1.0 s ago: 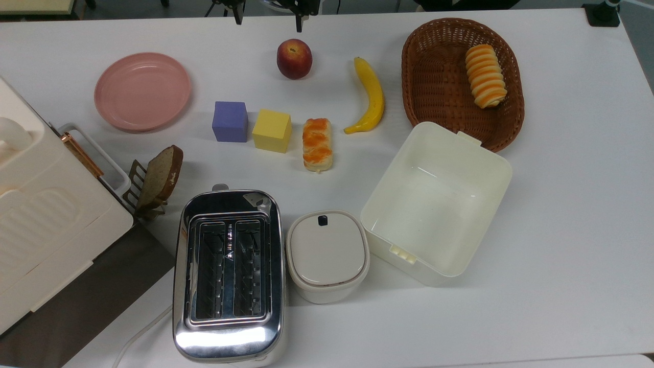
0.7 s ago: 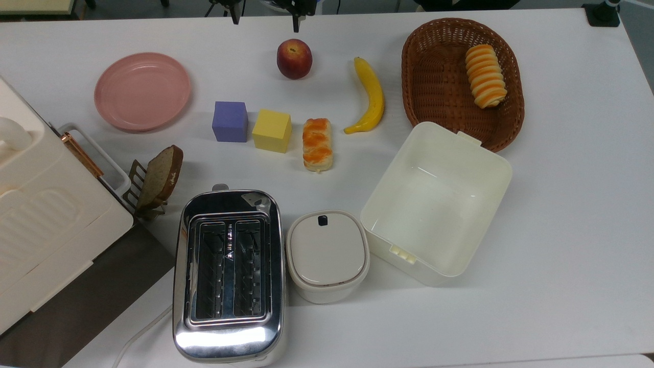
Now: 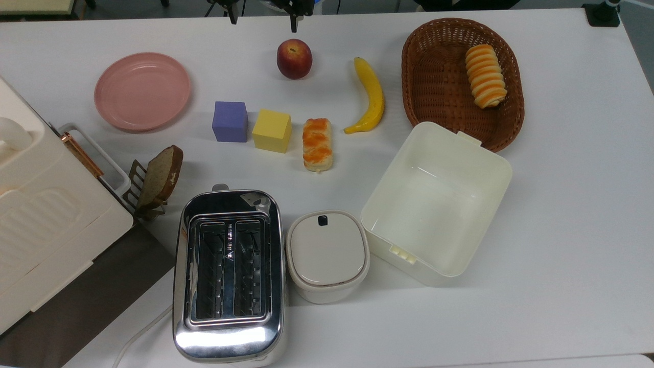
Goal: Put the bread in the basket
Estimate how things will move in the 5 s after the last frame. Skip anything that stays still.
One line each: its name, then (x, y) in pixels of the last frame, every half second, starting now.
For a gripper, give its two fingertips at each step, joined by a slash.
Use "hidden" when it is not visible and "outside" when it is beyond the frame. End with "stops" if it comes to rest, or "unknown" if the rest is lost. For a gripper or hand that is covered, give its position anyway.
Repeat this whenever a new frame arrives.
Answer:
small golden bread roll: (318, 144) (318, 144) (318, 144) (318, 144) (318, 144) (318, 144) (318, 144) (320, 146) (313, 131) (366, 88) (430, 78)
gripper: (240, 20)/(293, 28) (240, 21)/(293, 29) (241, 27)/(294, 35) (242, 31)/(294, 39) (246, 32)/(299, 39) (282, 71)/(332, 77) (299, 130)/(343, 135) (301, 142)/(335, 147) (311, 134)/(321, 136) (359, 87)/(365, 88) (432, 75)/(445, 77)

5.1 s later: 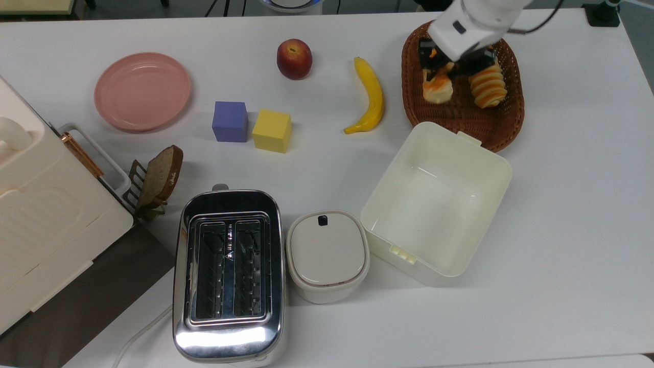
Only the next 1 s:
small golden bread roll: (438, 77) (447, 93) (451, 99)
gripper: (432, 78)/(449, 81) (410, 72)/(454, 82) (282, 33)/(333, 48)

